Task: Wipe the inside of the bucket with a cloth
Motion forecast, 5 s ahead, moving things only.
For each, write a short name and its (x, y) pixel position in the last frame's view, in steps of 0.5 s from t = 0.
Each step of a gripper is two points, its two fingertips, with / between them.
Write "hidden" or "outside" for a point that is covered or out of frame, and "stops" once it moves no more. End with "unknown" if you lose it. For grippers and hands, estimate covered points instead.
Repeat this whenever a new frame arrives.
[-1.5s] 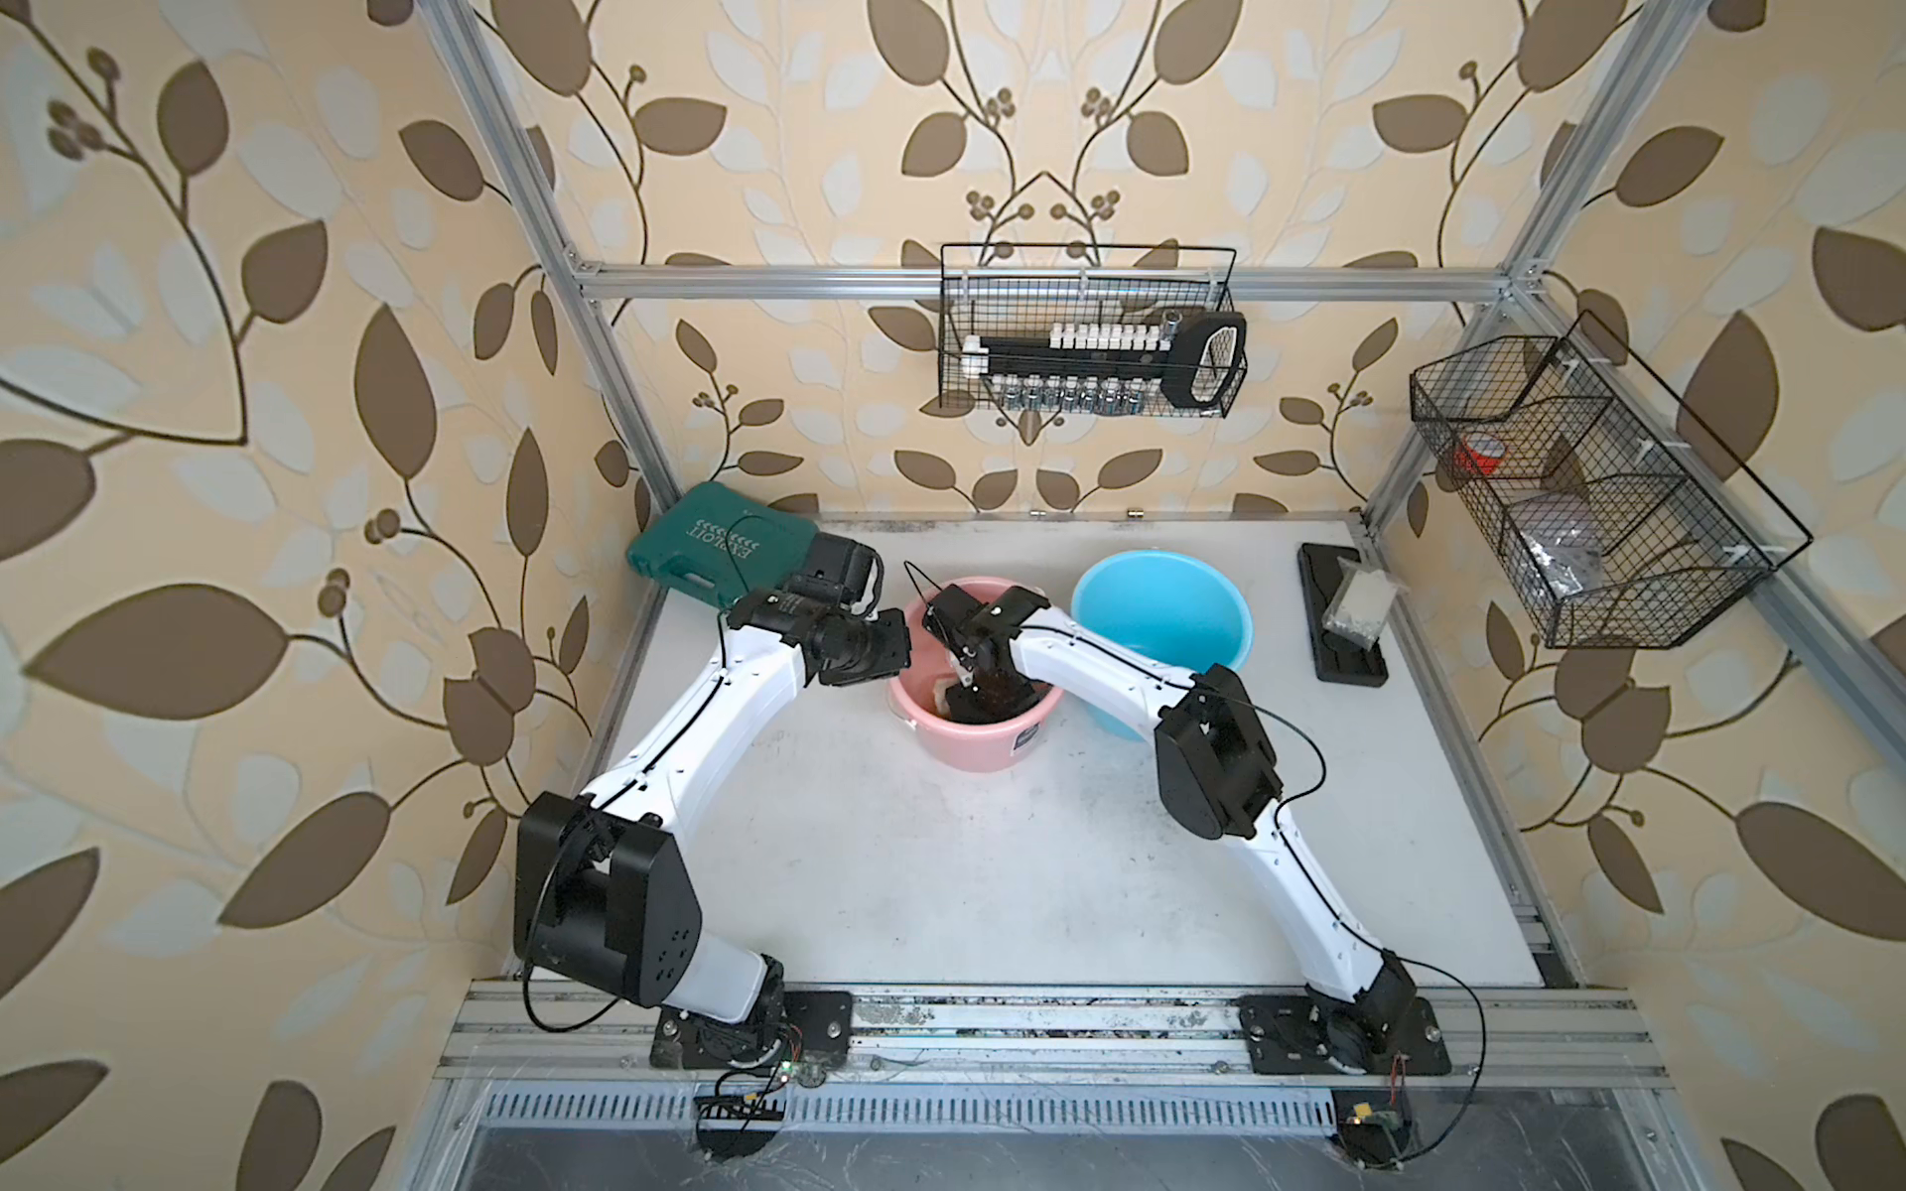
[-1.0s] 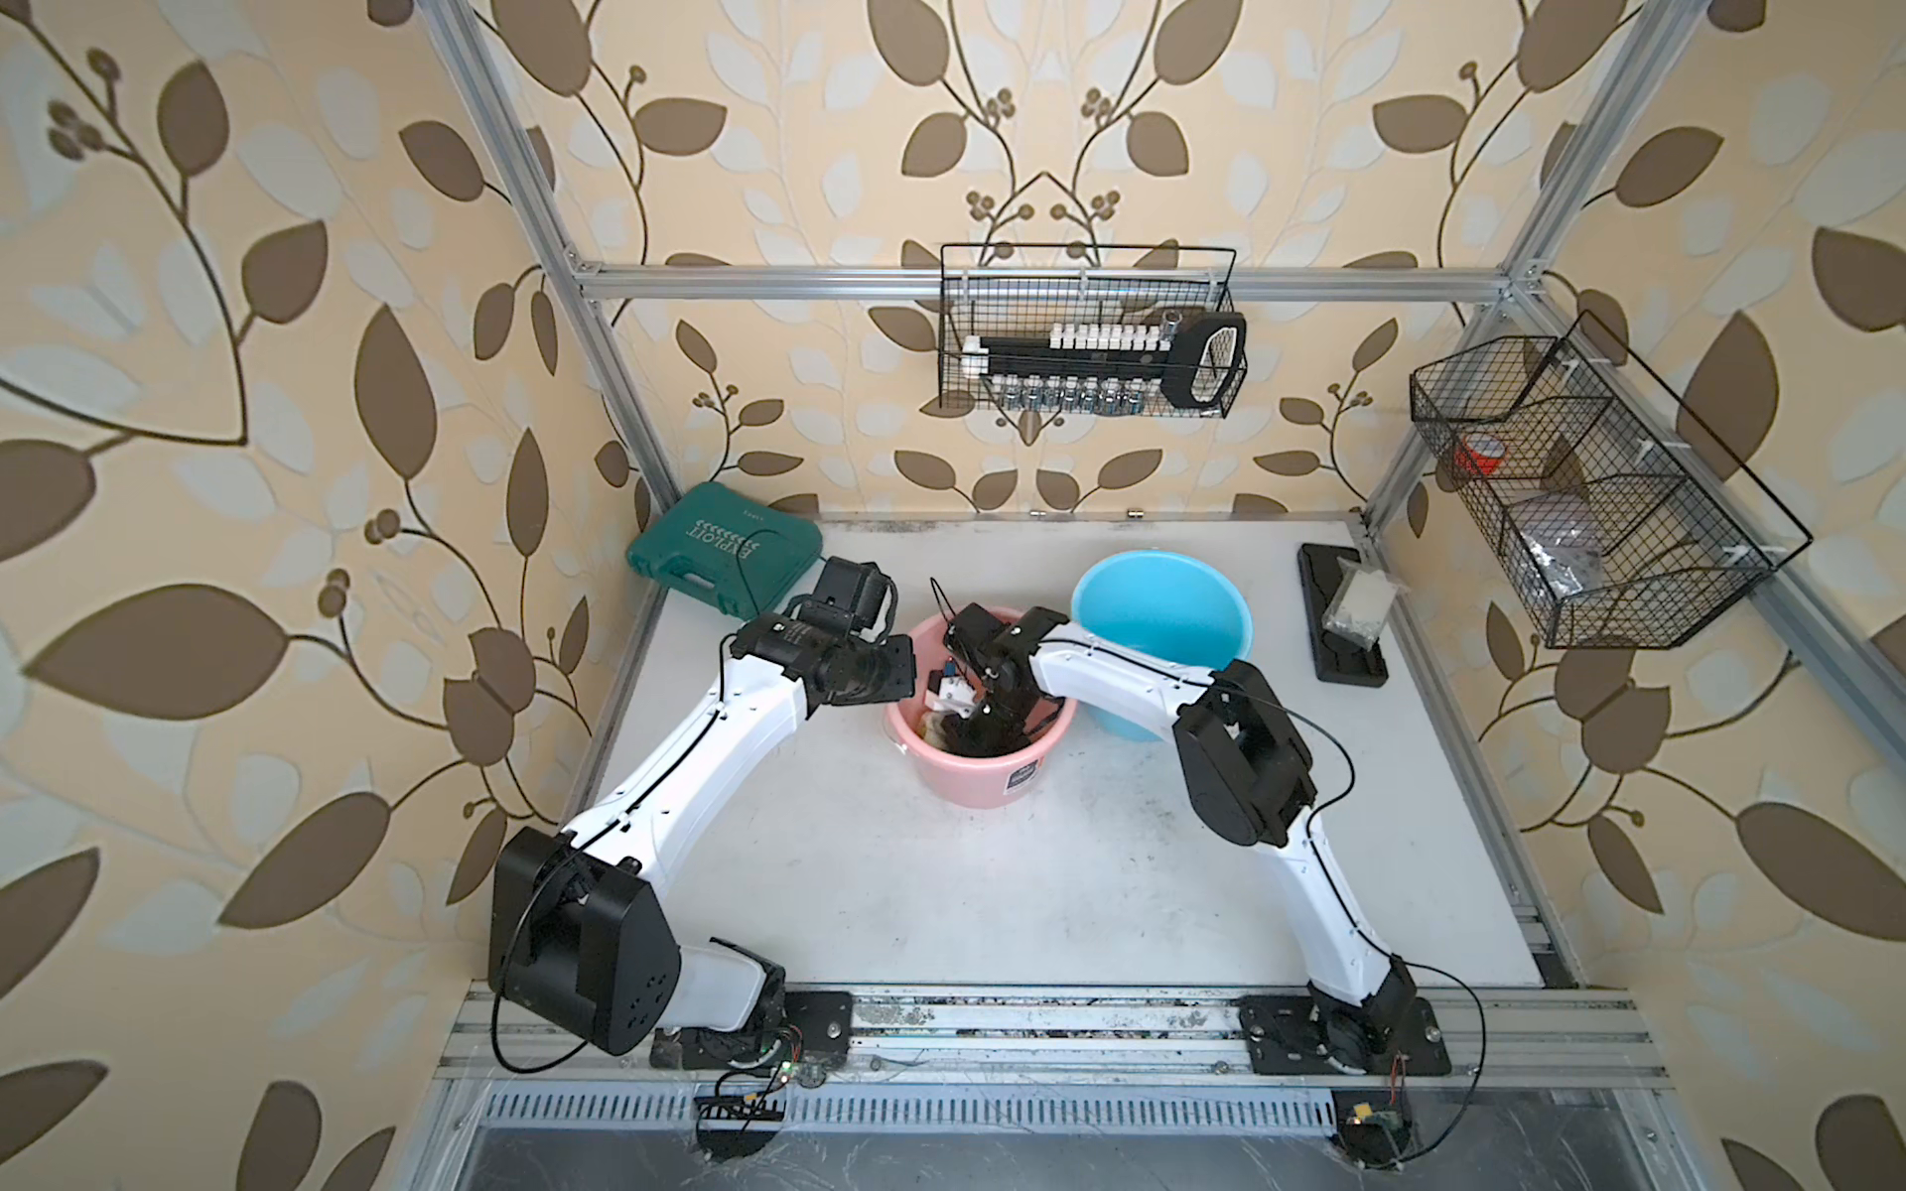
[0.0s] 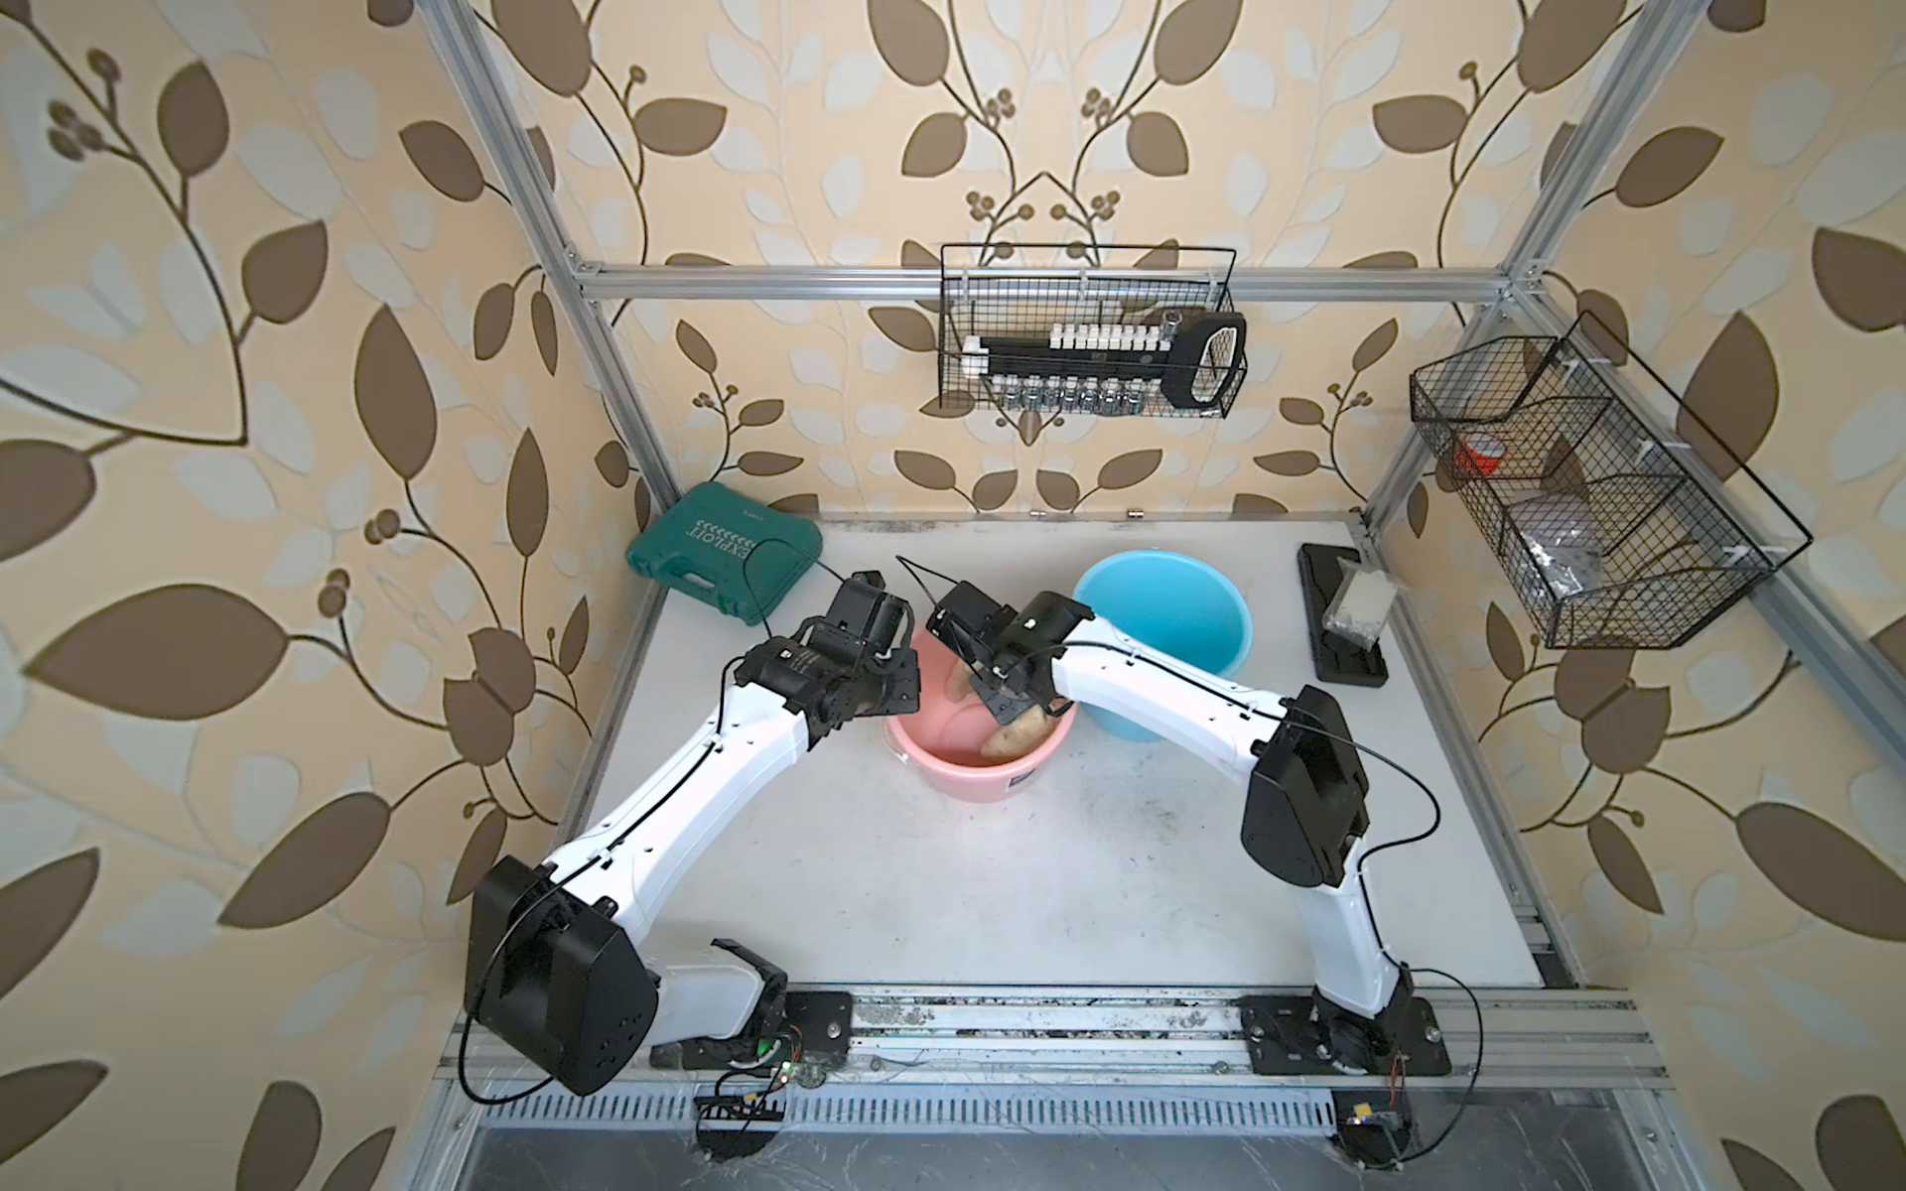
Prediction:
pink bucket: (983, 703) (980, 697) (977, 691) (974, 685) (966, 688) (958, 691) (956, 691) (954, 691) (946, 693) (968, 675) (986, 670)
pale yellow cloth: (1012, 724) hidden hidden hidden hidden hidden hidden hidden (905, 715) (927, 705) (975, 715)
robot's right gripper: (1024, 681)/(1025, 681) (1025, 694)/(1025, 694) (1019, 723)/(1020, 723) (965, 752)/(965, 752) (925, 768)/(925, 768) (922, 765)/(923, 765) (922, 766)/(922, 766) (915, 761)/(915, 761) (887, 753)/(887, 753) (914, 692)/(914, 692) (989, 701)/(989, 701)

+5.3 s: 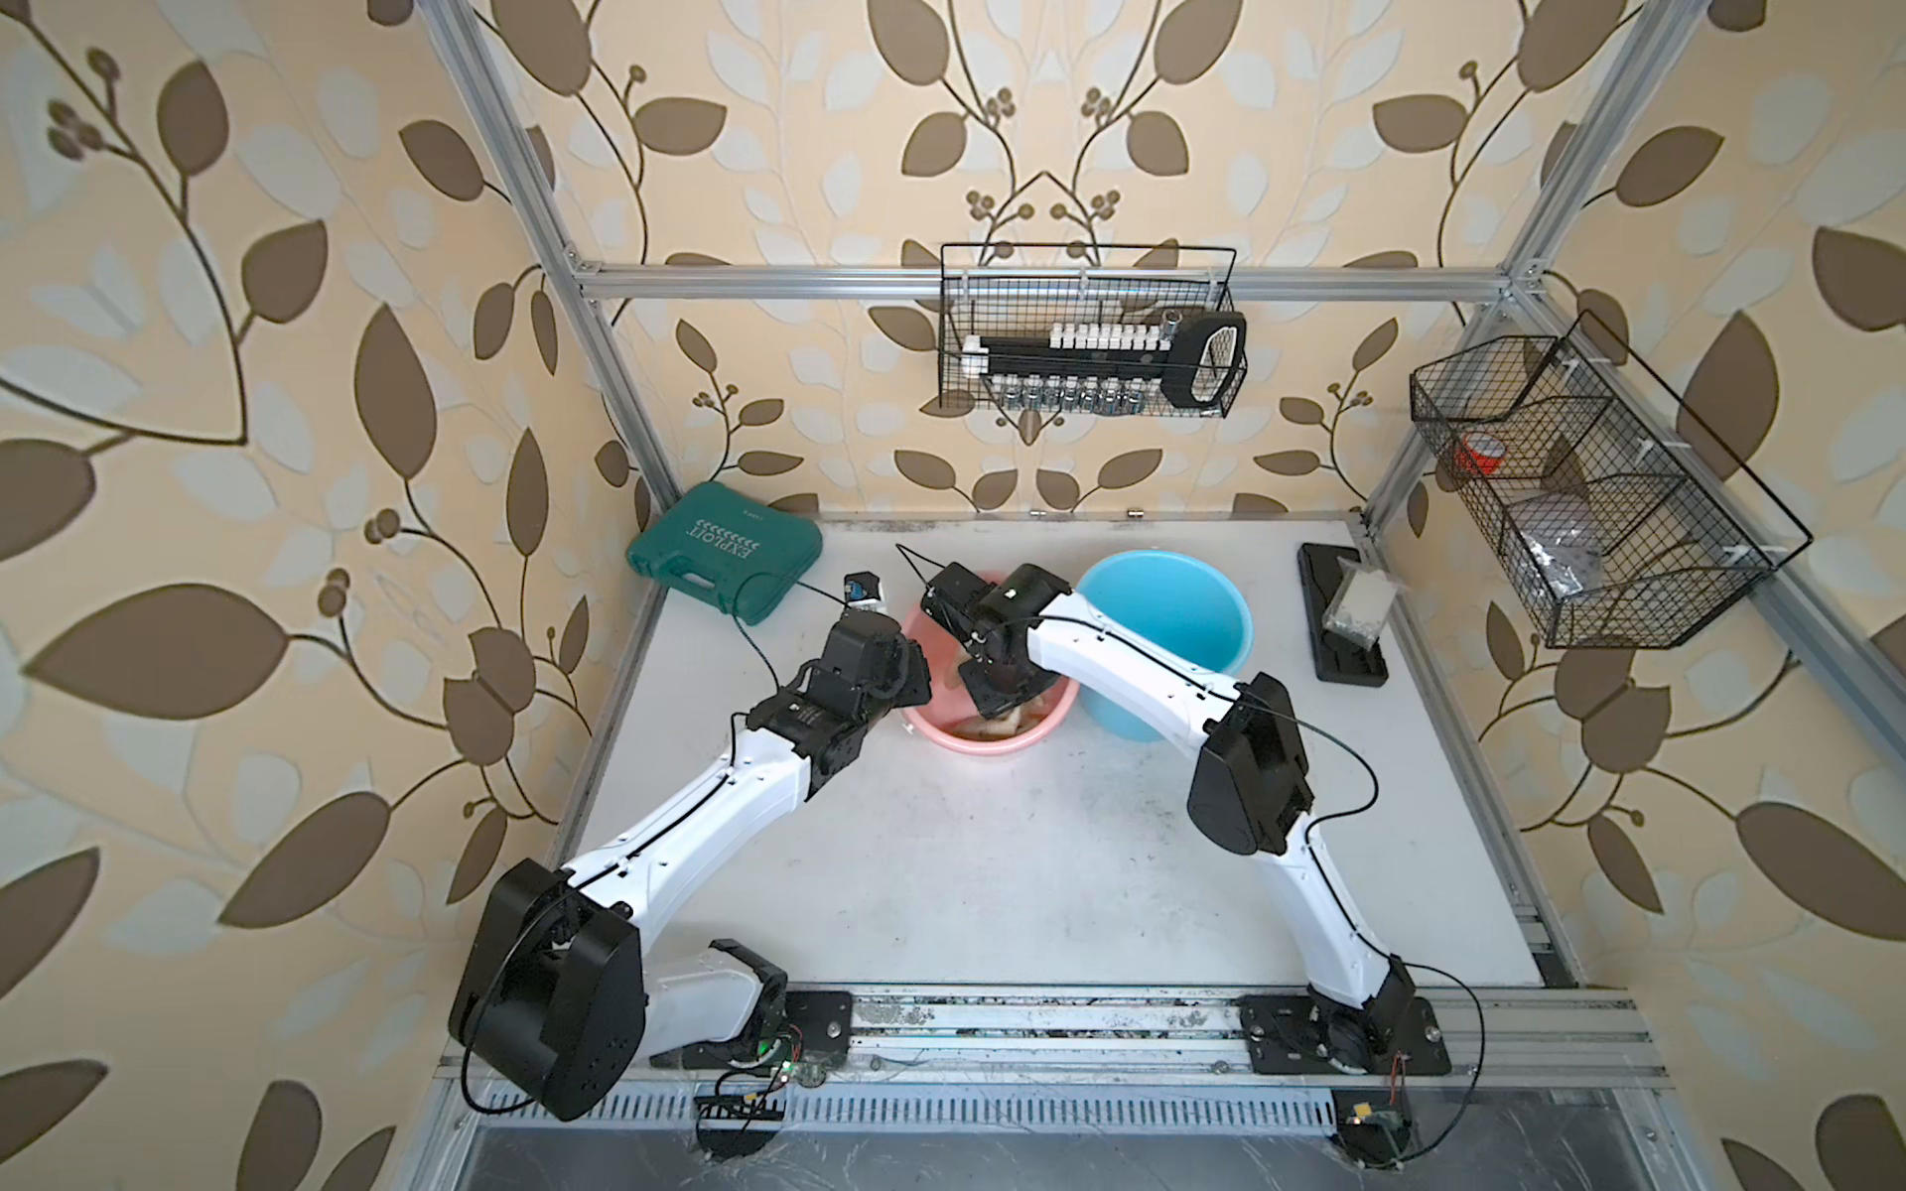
pale yellow cloth: (998, 715) (992, 712) (953, 706) (944, 699) (934, 692) (950, 713) (1000, 723) (1027, 702) (1013, 713) (998, 724) (995, 732)
robot's right gripper: (1012, 694)/(1013, 694) (1020, 707)/(1020, 707) (970, 735)/(970, 735) (920, 738)/(920, 738) (909, 725)/(910, 725) (945, 744)/(945, 744) (1026, 726)/(1026, 726) (1056, 659)/(1057, 659) (1011, 754)/(1011, 754) (959, 762)/(959, 762) (1037, 756)/(1037, 756)

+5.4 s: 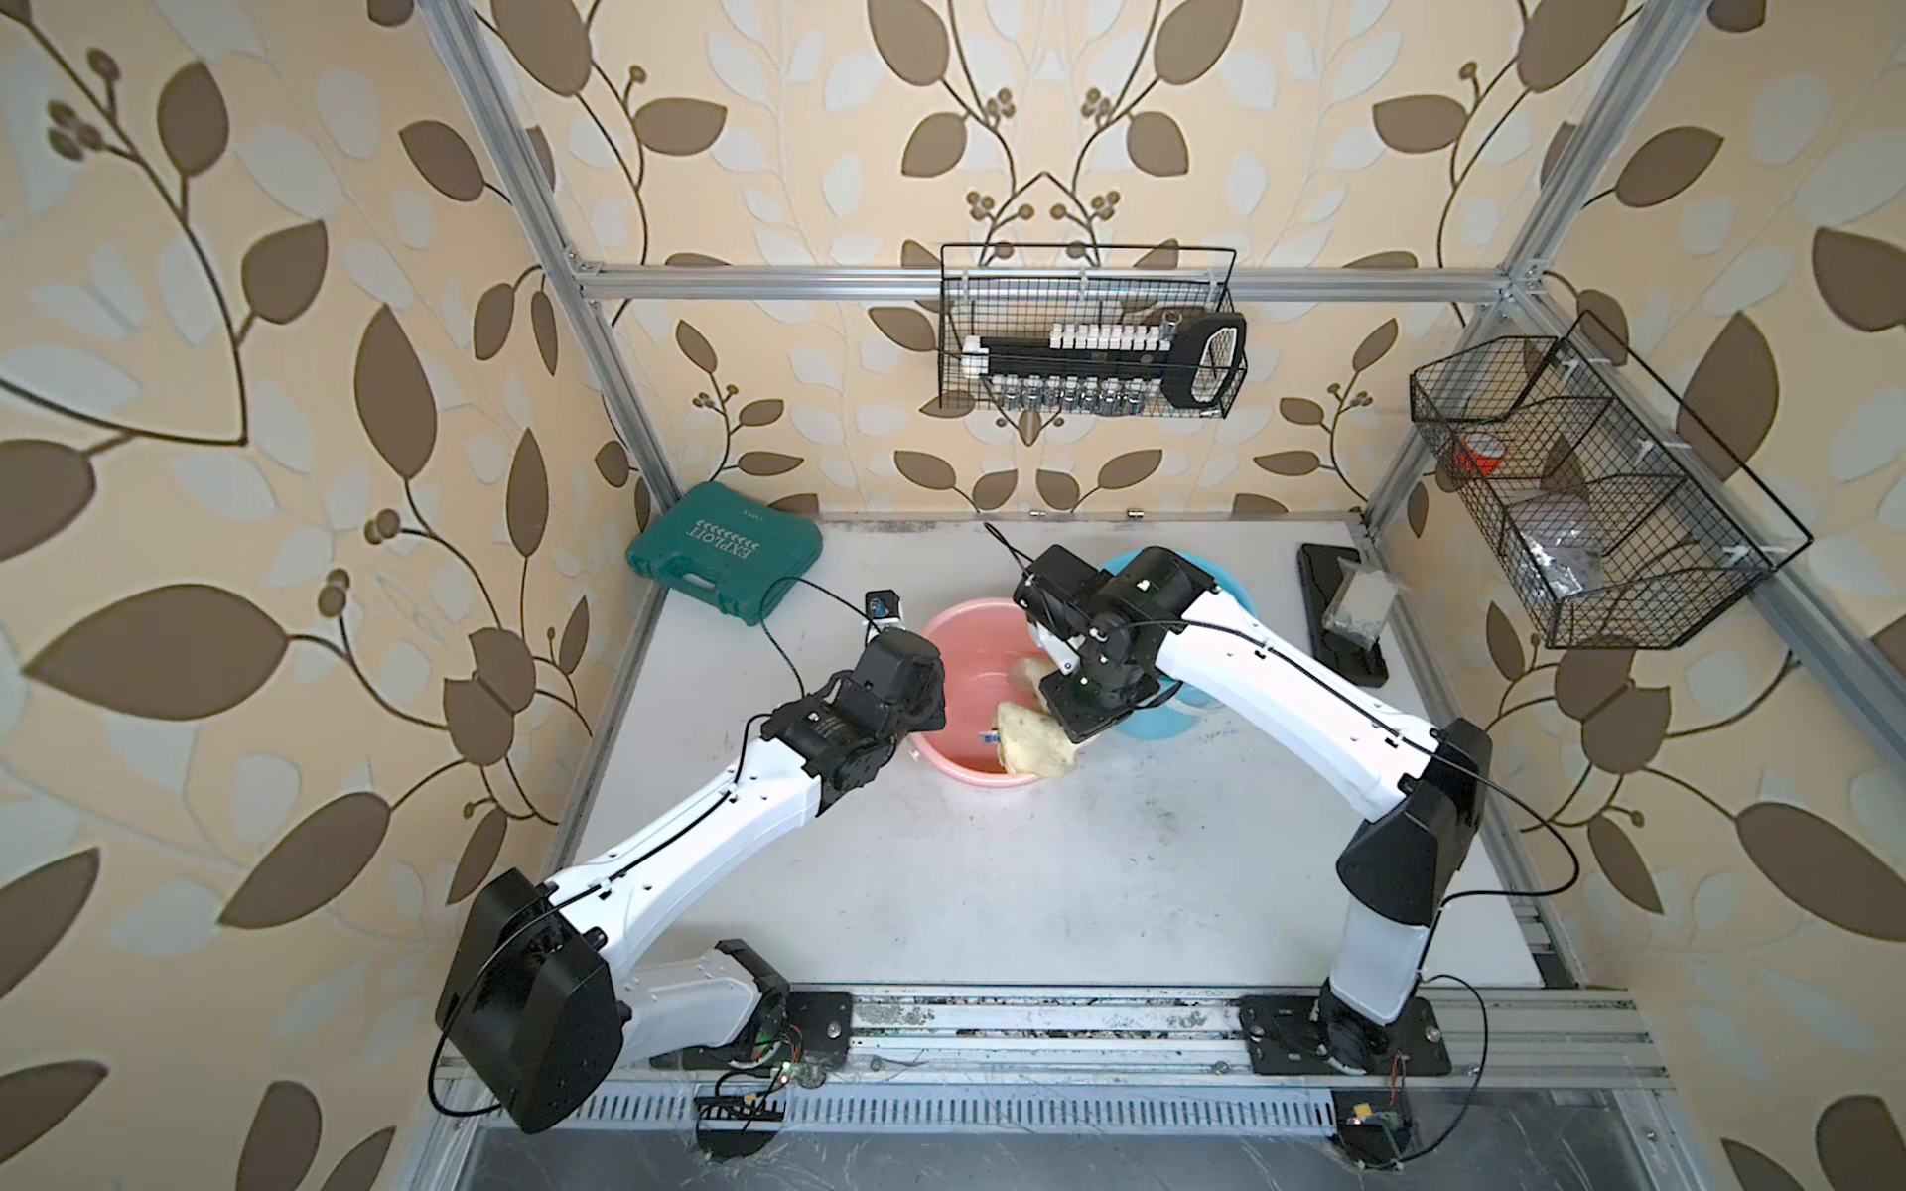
pale yellow cloth: (1030, 729) (1063, 724) (1039, 703) (981, 701) (994, 691) (1029, 718) (1032, 768) (1011, 722) (1019, 719) (1037, 738) (1045, 738)
robot's right gripper: (1085, 724)/(1085, 724) (1151, 754)/(1151, 754) (1027, 657)/(1027, 657) (963, 655)/(963, 654) (983, 636)/(983, 636) (1057, 663)/(1057, 663) (1037, 760)/(1037, 760) (1013, 678)/(1013, 678) (986, 701)/(986, 701) (1024, 714)/(1024, 714) (1027, 709)/(1027, 709)

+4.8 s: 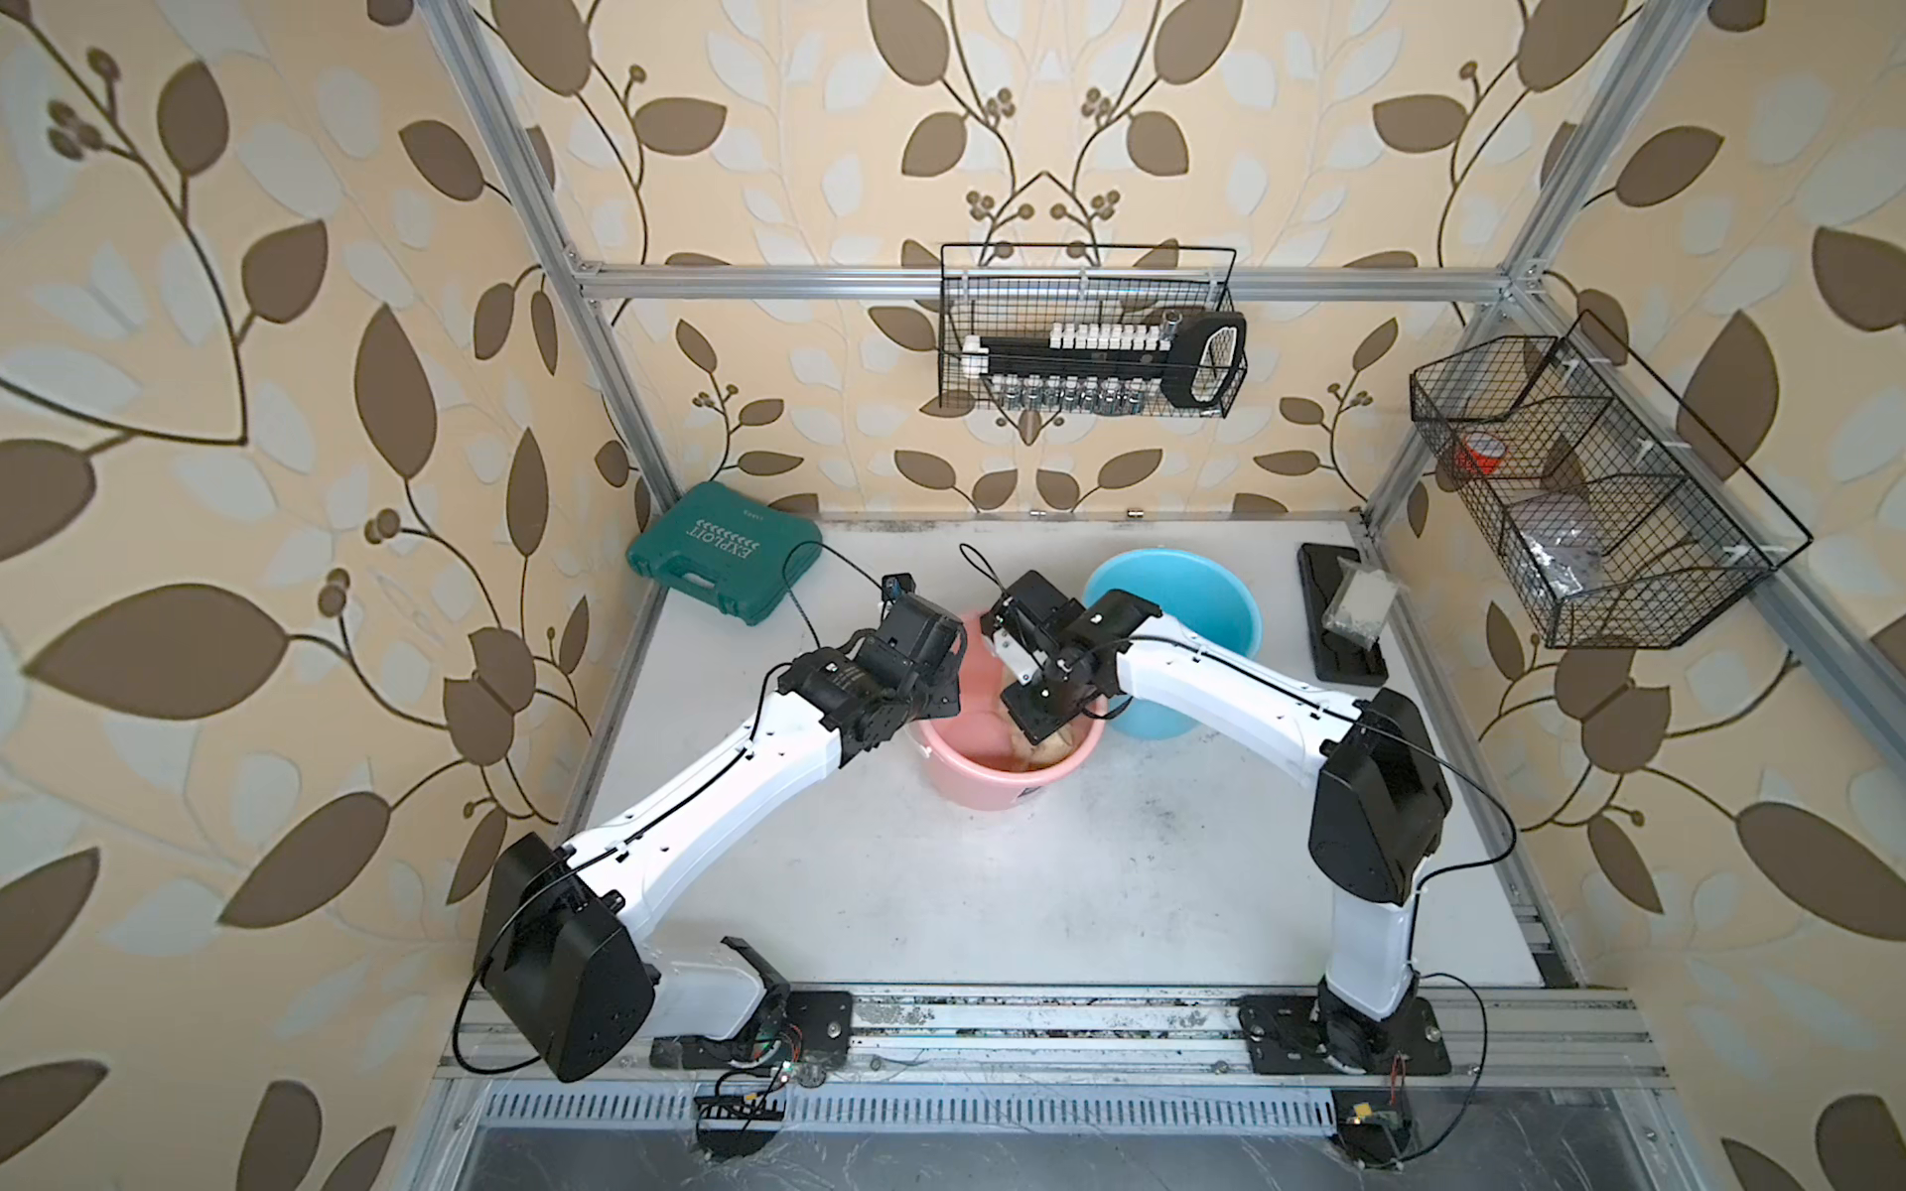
pink bucket: (1007, 712) (1001, 696) (1001, 691) (1005, 715) (1007, 721) (1002, 708) (998, 705) (987, 708) (978, 685) (984, 709) (993, 718)
pale yellow cloth: (1045, 738) hidden hidden (998, 729) (1036, 738) hidden hidden hidden (956, 721) stops
robot's right gripper: (1031, 718)/(1031, 718) (1025, 721)/(1025, 721) (1021, 749)/(1022, 749) (981, 766)/(981, 766) (1026, 723)/(1026, 723) (1050, 737)/(1050, 737) (1035, 760)/(1035, 760) (966, 794)/(966, 794) (928, 751)/(928, 751) (938, 777)/(939, 777) (946, 758)/(946, 758)

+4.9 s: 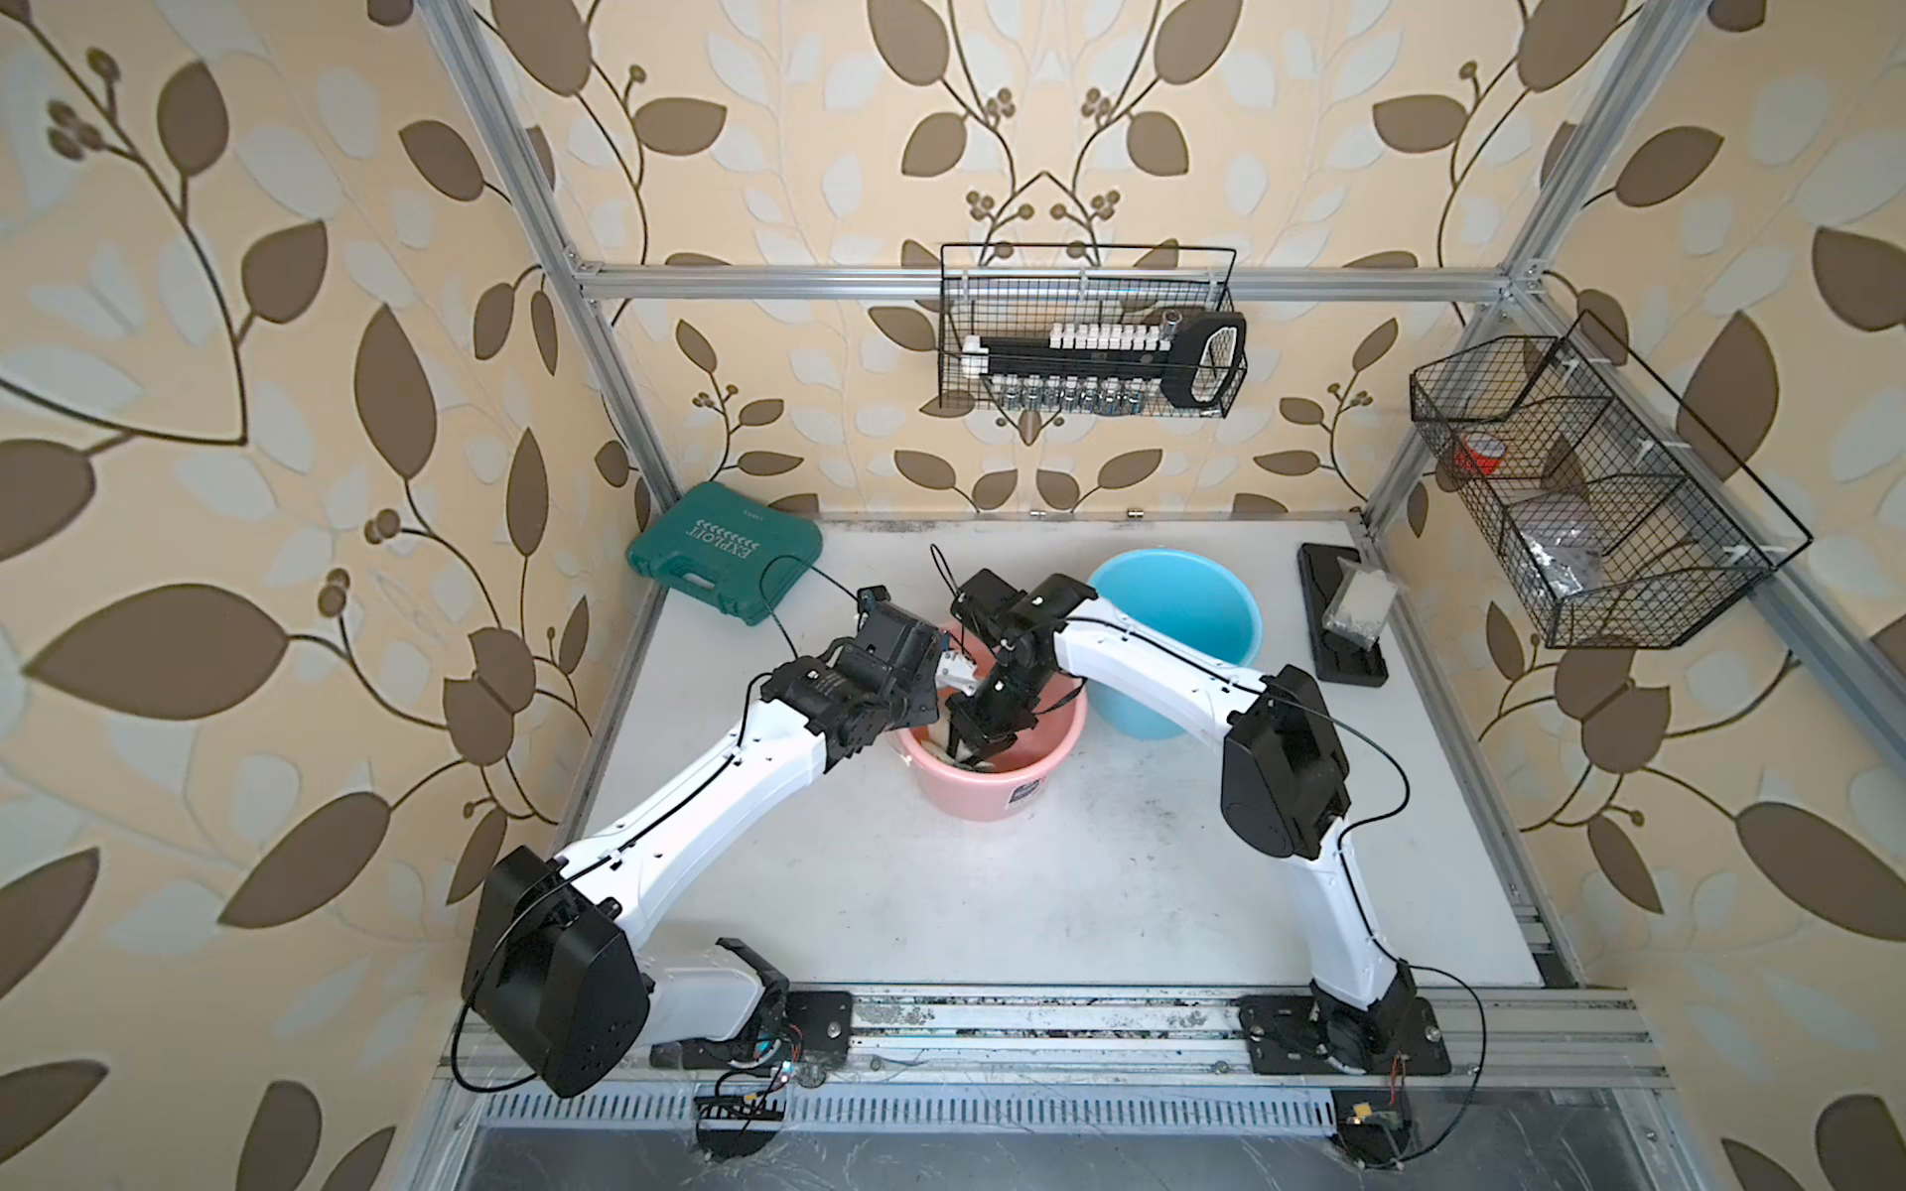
pale yellow cloth: (962, 738) (964, 717) (965, 704) (965, 726) (977, 722) (1006, 680) (1012, 655) (962, 695) (1003, 694) (1013, 726) (1076, 774)
robot's right gripper: (951, 771)/(952, 771) (938, 727)/(938, 726) (928, 667)/(928, 667) (910, 705)/(910, 705) (971, 769)/(971, 769) (1044, 735)/(1045, 735) (1029, 658)/(1029, 658) (941, 668)/(941, 668) (998, 633)/(998, 633) (1060, 693)/(1060, 693) (1066, 735)/(1066, 735)

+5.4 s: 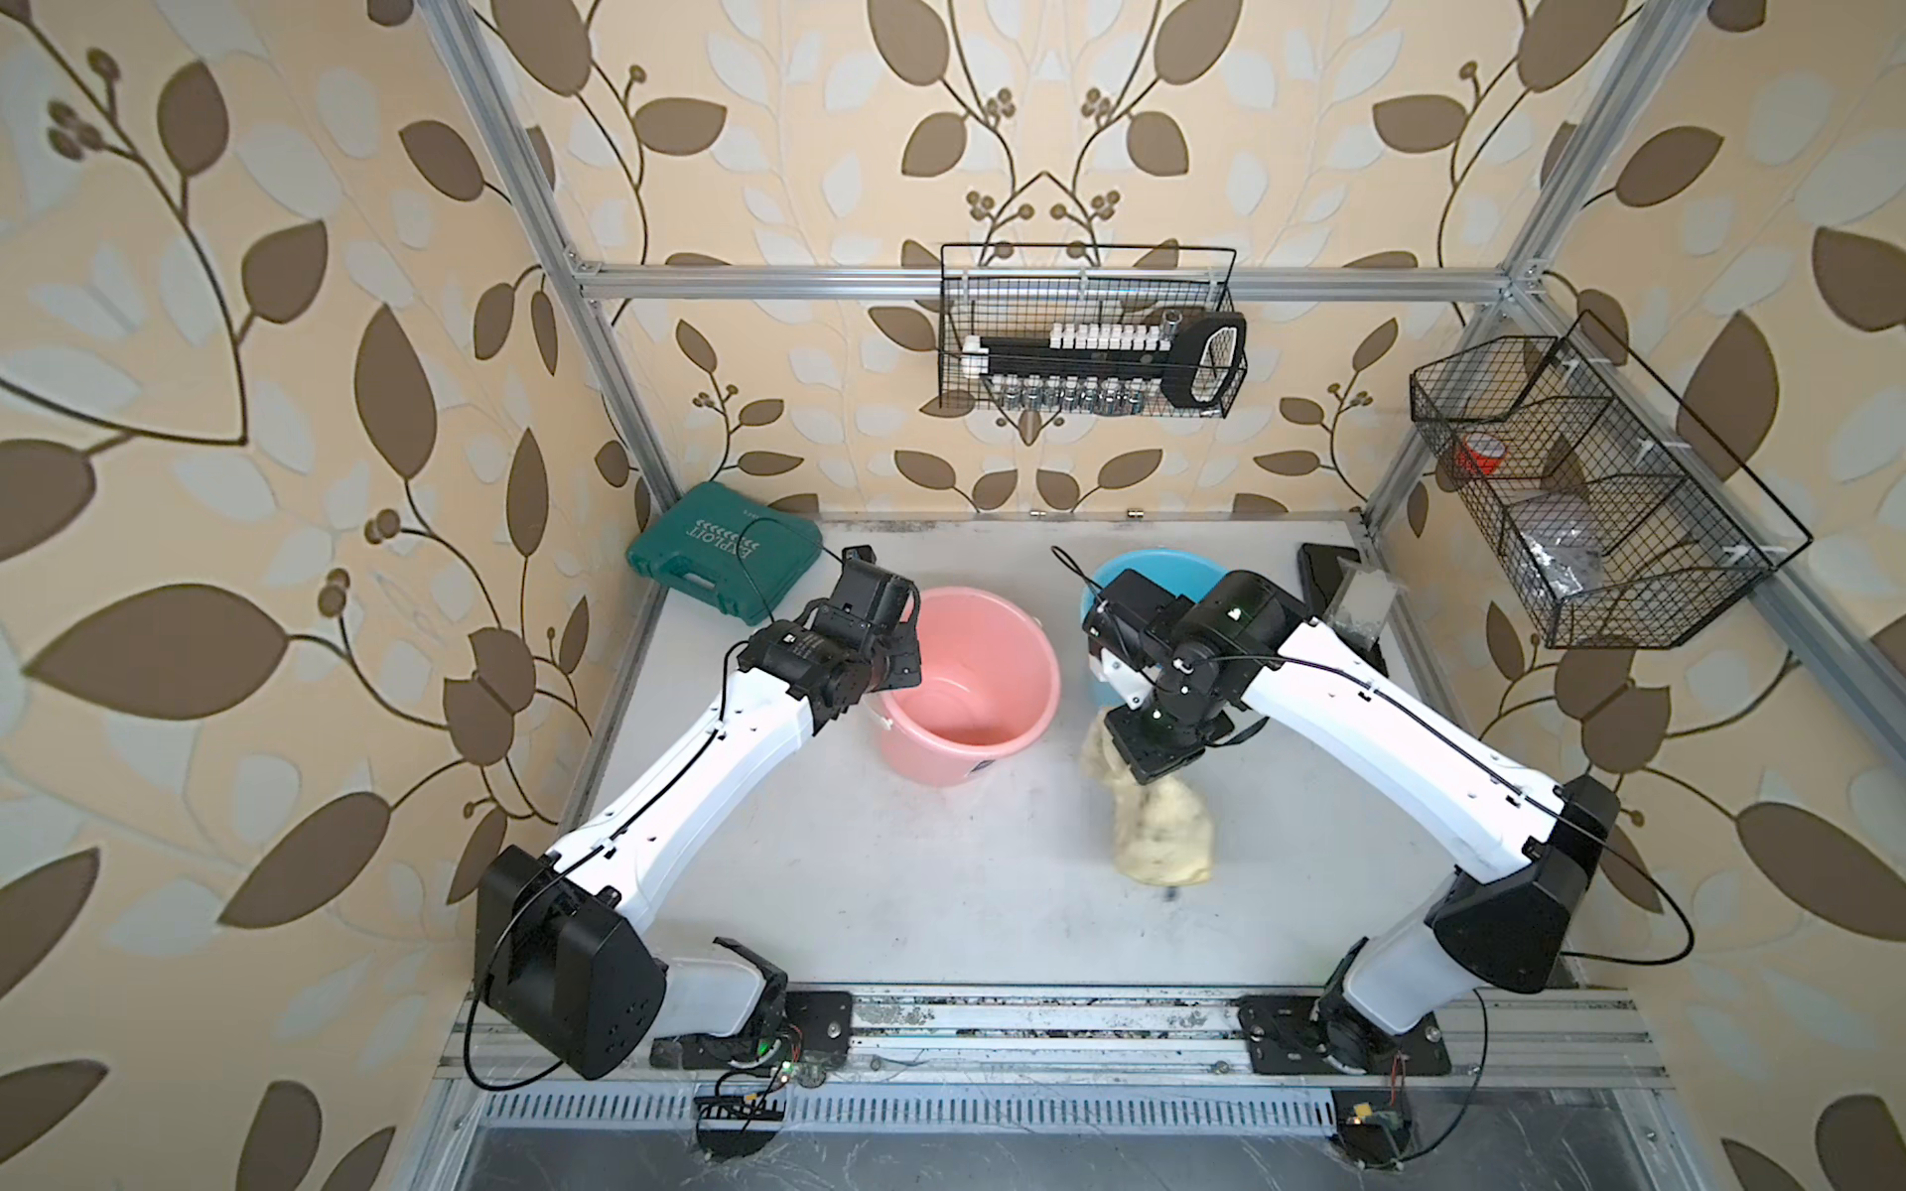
pale yellow cloth: (1153, 813) (1048, 703) (1008, 696) (1024, 715) (1019, 721) hidden (934, 729) (971, 727) (1004, 735) hidden hidden
robot's right gripper: (1142, 766)/(1142, 766) (1052, 662)/(1052, 662) (996, 669)/(997, 669) (1003, 702)/(1003, 701) (1027, 715)/(1027, 715) (991, 776)/(991, 776) (945, 777)/(945, 777) (995, 720)/(995, 720) (1044, 712)/(1044, 712) (1032, 754)/(1033, 754) (981, 793)/(982, 793)

